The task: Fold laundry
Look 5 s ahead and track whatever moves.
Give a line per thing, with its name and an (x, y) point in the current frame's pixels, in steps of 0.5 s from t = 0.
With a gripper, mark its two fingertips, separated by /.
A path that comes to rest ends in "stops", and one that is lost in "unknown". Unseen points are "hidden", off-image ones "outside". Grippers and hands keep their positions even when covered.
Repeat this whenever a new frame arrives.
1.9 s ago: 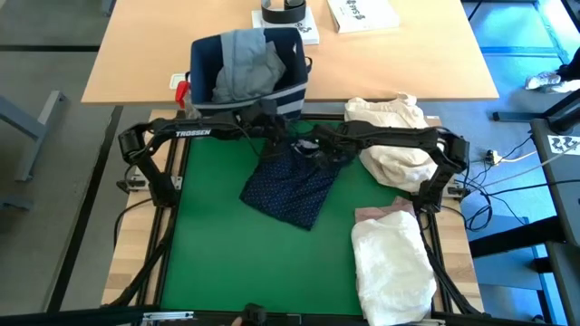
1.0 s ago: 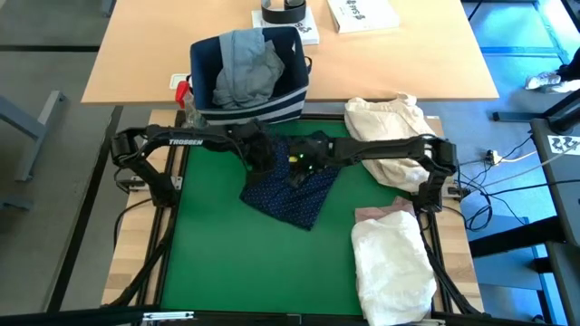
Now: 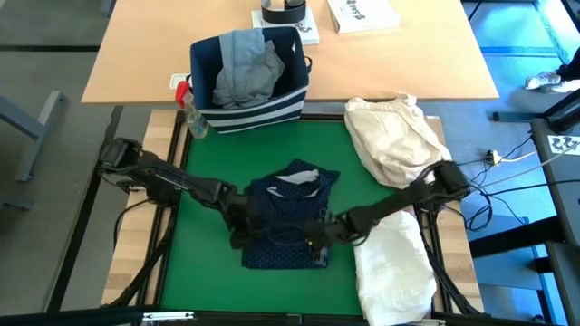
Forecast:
robot's left gripper: (250, 232)/(251, 240) (260, 178)/(262, 187) (266, 175)/(268, 183) (269, 178)/(270, 187) (269, 178)/(270, 187) (273, 185)/(274, 193) (278, 189)/(278, 197) (280, 176)/(280, 176) (275, 165)/(275, 165) stops
robot's right gripper: (304, 246)/(307, 233) (315, 198)/(316, 185) (315, 195)/(313, 182) (311, 185)/(311, 181) (310, 158)/(310, 158) (310, 171)/(313, 165) (313, 175)/(317, 165) (314, 172)/(317, 161) (321, 175)/(323, 164) (319, 167)/(319, 166) (321, 163)/(322, 162)

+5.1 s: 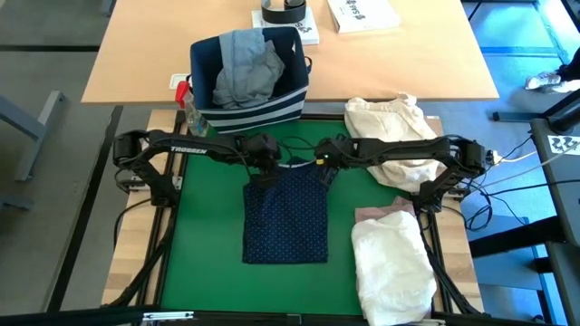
robot's left gripper: (276, 161)/(276, 164) (264, 169)/(266, 178) (247, 190)/(250, 197) (264, 174)/(266, 180) (252, 179)/(254, 185) (257, 172)/(259, 178) (264, 195)/(260, 209) (252, 251)/(247, 265) (250, 246)/(247, 259) (246, 249)/(245, 257) (240, 260)/(240, 261)
robot's right gripper: (321, 161)/(323, 159) (304, 183)/(307, 173) (310, 210)/(313, 201) (295, 200)/(299, 191) (309, 178)/(314, 171) (301, 177)/(305, 169) (292, 209)/(293, 195) (307, 268)/(304, 247) (310, 271)/(308, 251) (313, 262)/(312, 250) (319, 251)/(319, 247)

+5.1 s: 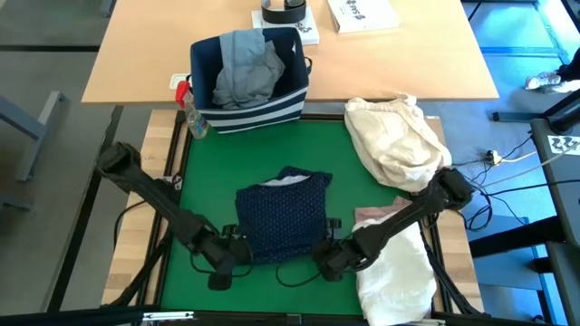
navy polka-dot garment: (283, 217) (282, 242) (283, 227) (286, 220) (291, 212) (293, 211) (291, 215) (286, 220) (283, 223) stops
robot's left gripper: (239, 265)/(239, 265) (229, 281)/(229, 281) (240, 215)/(240, 216) (245, 199)/(245, 199) (242, 197)/(243, 204) (271, 204)/(271, 213) (250, 221)/(250, 227) (264, 212)/(264, 219) (253, 222)/(253, 229) (258, 220)/(257, 227) (239, 216)/(244, 225)
robot's right gripper: (320, 250)/(320, 248) (325, 282)/(325, 279) (323, 232)/(323, 229) (323, 205)/(324, 203) (322, 199)/(328, 192) (307, 211)/(312, 198) (309, 221)/(314, 211) (301, 224)/(304, 212) (304, 230)/(308, 219) (302, 233)/(304, 221) (315, 225)/(324, 214)

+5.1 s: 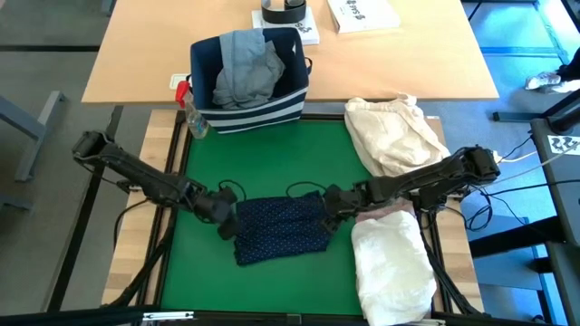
navy polka-dot garment: (282, 228) (280, 229) (278, 229) (275, 230) (274, 230) (271, 232) (265, 234) (263, 234) (264, 235) (266, 234) (268, 231)
robot's left gripper: (233, 218)/(239, 226) (221, 227)/(228, 233) (222, 226)/(229, 233) (229, 232)/(236, 237) (230, 236)/(237, 238) (237, 238)/(243, 241) (241, 235)/(245, 237) (242, 237)/(242, 237) (240, 240)/(241, 240) (244, 239)/(244, 239) (246, 238)/(246, 239)
robot's right gripper: (322, 224)/(333, 213) (320, 224)/(332, 218) (314, 223)/(325, 219) (311, 223)/(322, 219) (311, 224)/(321, 219) (307, 224)/(316, 220) (299, 227)/(308, 224) (296, 223)/(299, 221) (298, 223)/(298, 223) (301, 231)/(302, 231) (296, 229)/(297, 229)

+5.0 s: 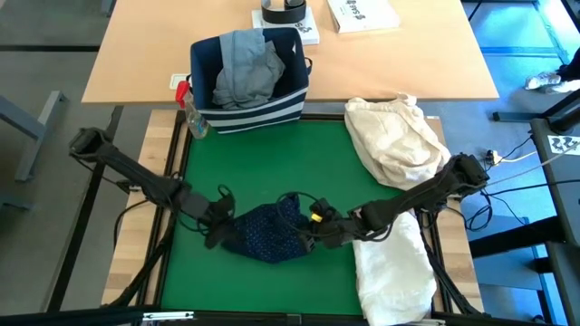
navy polka-dot garment: (268, 231) (272, 233) (272, 239) (272, 244) (274, 246) (274, 247) (273, 247) (272, 248) stops
robot's left gripper: (246, 238)/(246, 239) (245, 232)/(244, 232) (236, 237)/(237, 238) (232, 246)/(233, 250) (231, 242)/(232, 248) (239, 232)/(239, 237) (260, 230)/(261, 237) (263, 232)/(266, 241) stops
robot's right gripper: (296, 229)/(297, 229) (304, 233)/(304, 232) (317, 244)/(318, 243) (319, 246)/(322, 243) (324, 251)/(333, 242) (319, 253)/(332, 247) (307, 251)/(320, 247) (303, 247)/(314, 243) (301, 256)/(312, 251) (298, 253)/(309, 248) (295, 251)/(304, 245)

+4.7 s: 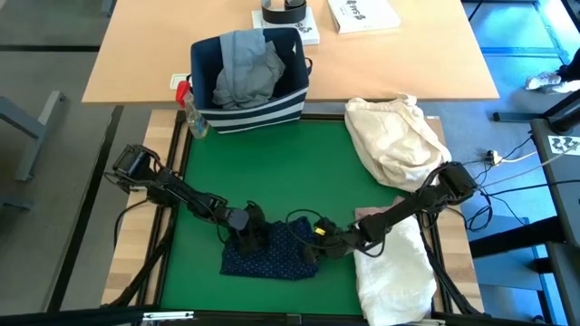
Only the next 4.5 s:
robot's left gripper: (265, 236)/(265, 245) (265, 235)/(266, 243) (265, 235)/(266, 243) (265, 235)/(266, 243) (265, 236)/(265, 244) (228, 238)/(230, 244) (218, 232)/(222, 238) (205, 231)/(212, 240) (214, 237)/(222, 248) (212, 253)/(226, 260)
robot's right gripper: (297, 253)/(308, 247) (293, 250)/(303, 244) (289, 251)/(297, 245) stops

